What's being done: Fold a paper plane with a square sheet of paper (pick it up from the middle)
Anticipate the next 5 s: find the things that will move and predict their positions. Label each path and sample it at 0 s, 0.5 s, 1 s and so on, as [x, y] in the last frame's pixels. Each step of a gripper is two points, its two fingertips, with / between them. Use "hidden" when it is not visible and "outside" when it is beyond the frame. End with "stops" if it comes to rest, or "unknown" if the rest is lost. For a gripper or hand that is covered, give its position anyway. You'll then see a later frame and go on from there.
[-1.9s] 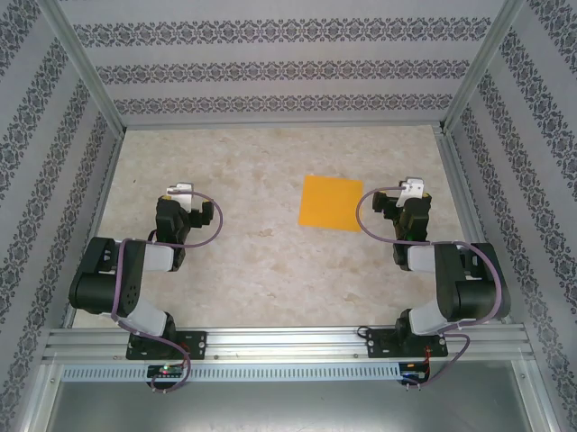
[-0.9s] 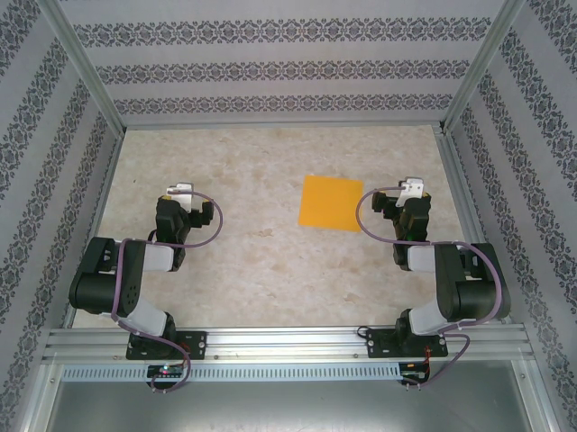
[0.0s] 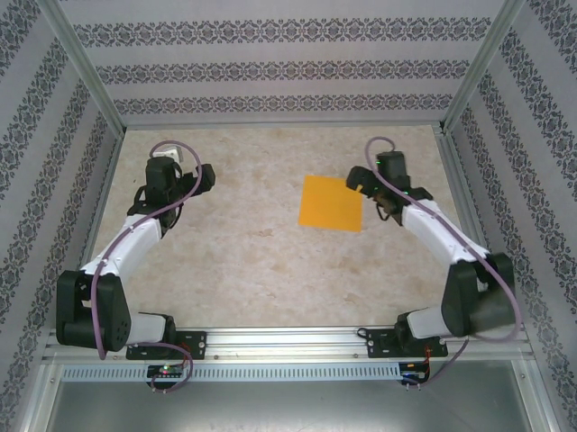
orange square paper sheet: [331, 203] [331, 203] [330, 204] [318, 242] [319, 247] [319, 247] [316, 246] [313, 245] [309, 245] [286, 237] [283, 237]
robot's left gripper: [178, 179]/[207, 170] [188, 192]/[215, 182] [188, 195]/[215, 184] [188, 197]/[215, 186] [189, 197]/[216, 187] [190, 198]/[217, 188] [192, 200]/[218, 189] [192, 201]/[219, 191] [217, 211]/[239, 201] [251, 226]/[266, 218] [262, 231]/[274, 223]
robot's right gripper: [355, 177]/[383, 190] [302, 191]/[330, 198] [293, 209]/[321, 214] [280, 254]/[310, 251] [292, 236]/[324, 238] [300, 249]/[331, 250] [301, 252]/[331, 254] [306, 252]/[331, 253] [302, 246]/[313, 248] [277, 234]/[284, 237] [284, 240]/[295, 246]

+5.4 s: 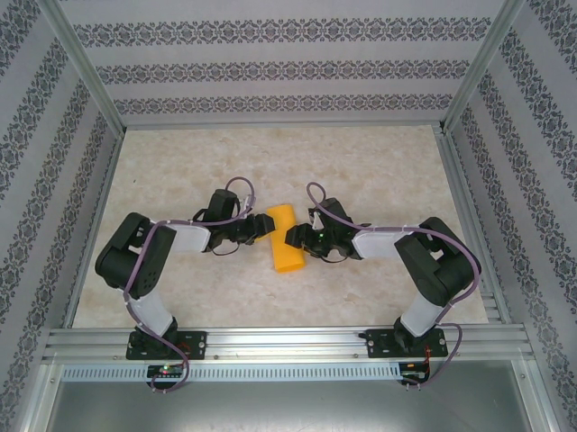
robot's left gripper: [269, 234]/[277, 228] [273, 234]/[276, 232] [272, 236]/[275, 235] [269, 239]/[273, 236] [258, 230]/[266, 227] [254, 230]/[262, 227] [262, 233]/[267, 231] [273, 236]/[277, 234] [276, 238]/[279, 236] [278, 238]/[281, 237] [277, 241]/[278, 241]

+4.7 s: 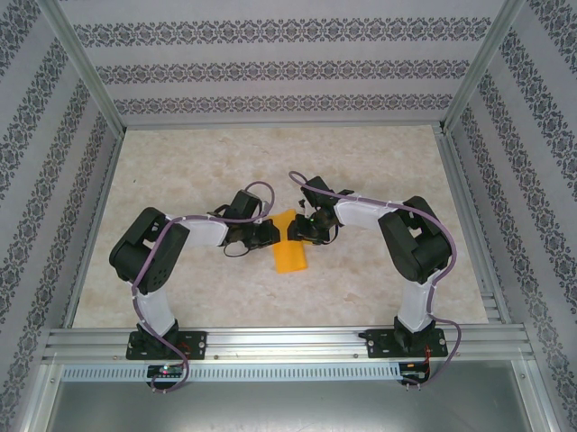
robot's right gripper: [291, 243]/[302, 245] [291, 238]/[305, 241] [288, 232]/[292, 233] [288, 241]/[290, 242] [294, 244]/[296, 244] [299, 243]/[301, 244] [294, 252]/[294, 252] [309, 264]/[310, 265] [296, 258]/[297, 258] [309, 272]/[310, 273] [299, 230]/[299, 230]

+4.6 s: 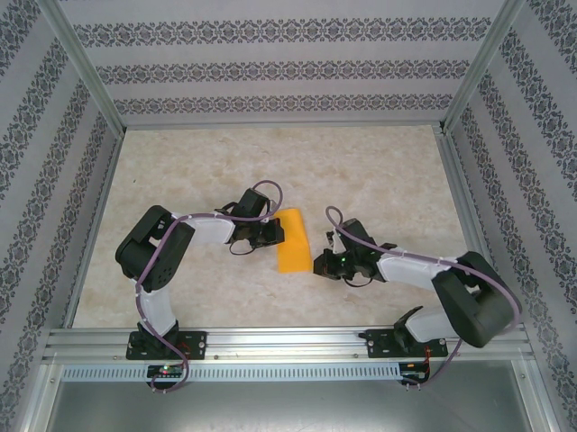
robot's right gripper: [312, 271]/[314, 271] [297, 232]/[297, 232] [296, 232]/[296, 232] [310, 225]/[310, 225] [289, 218]/[289, 218] [296, 216]/[297, 216] [303, 207]/[303, 207] [294, 213]/[294, 213] [301, 210]/[301, 210] [300, 245]/[300, 245] [297, 249]/[297, 249]

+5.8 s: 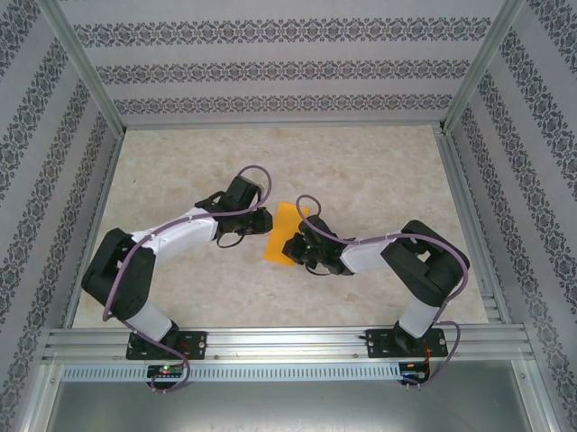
orange square paper sheet: [287, 234] [286, 233] [286, 235] [293, 236] [302, 237] [309, 238] stops
robot's left gripper: [264, 226]/[269, 225] [248, 237]/[259, 234] [252, 240]/[262, 238] [262, 245]/[272, 243] [296, 257]/[300, 256] [304, 260]/[306, 260] stops
robot's right gripper: [284, 251]/[284, 251] [284, 222]/[285, 222] [296, 221]/[297, 221] [313, 226]/[313, 226] [323, 233]/[323, 233] [315, 242]/[315, 242] [313, 247]/[313, 247] [312, 250]/[312, 250] [311, 249]/[311, 249] [312, 250]/[312, 250] [329, 240]/[330, 240]

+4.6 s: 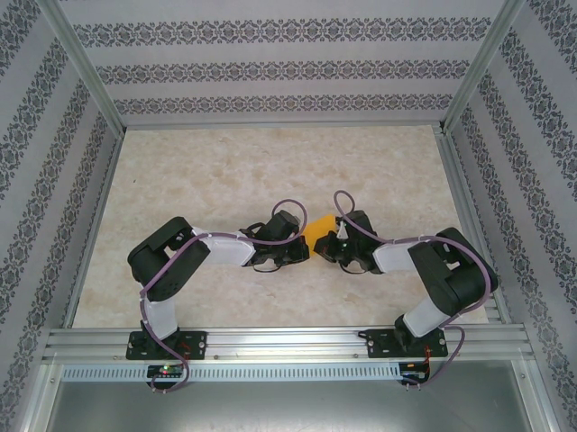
robot's left gripper: [306, 256]/[306, 256] [304, 256]/[305, 256] [304, 256]/[304, 256] [305, 256]/[306, 255] [312, 250]/[313, 250] [313, 251]/[314, 250] [308, 250]/[309, 250] [312, 251]/[312, 250] [310, 250]/[311, 250] [298, 253]/[299, 252] [284, 257]/[284, 257]
robot's right gripper: [314, 249]/[314, 249] [333, 238]/[333, 238] [345, 227]/[345, 227] [322, 241]/[322, 241] [320, 243]/[320, 243] [321, 243]/[321, 243] [320, 256]/[320, 256] [320, 241]/[320, 241] stops

